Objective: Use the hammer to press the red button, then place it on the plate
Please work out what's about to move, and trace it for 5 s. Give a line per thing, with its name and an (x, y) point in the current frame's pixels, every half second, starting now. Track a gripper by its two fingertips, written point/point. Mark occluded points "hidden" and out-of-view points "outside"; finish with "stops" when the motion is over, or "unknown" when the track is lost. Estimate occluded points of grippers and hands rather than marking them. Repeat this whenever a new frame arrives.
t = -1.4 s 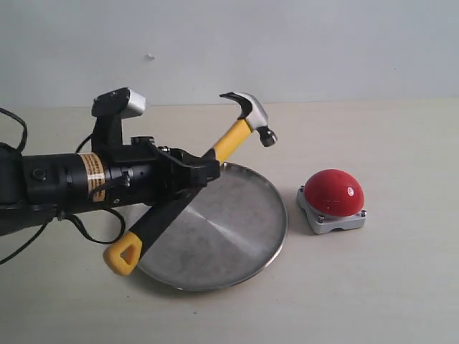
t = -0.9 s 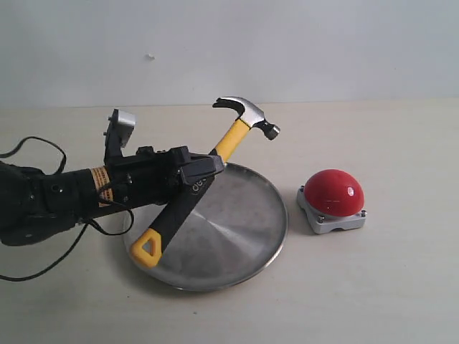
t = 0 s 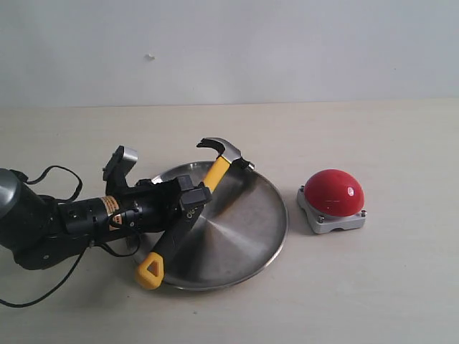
yellow and black claw hammer: (191, 211) (192, 214) (200, 226) (204, 234) stops
robot's left gripper: (203, 200)/(211, 194) (203, 203)/(211, 197) (205, 210)/(218, 200) (204, 195)/(226, 178) (170, 163)/(170, 163) (77, 166)/(77, 166) (4, 148)/(4, 148) outside outside outside outside

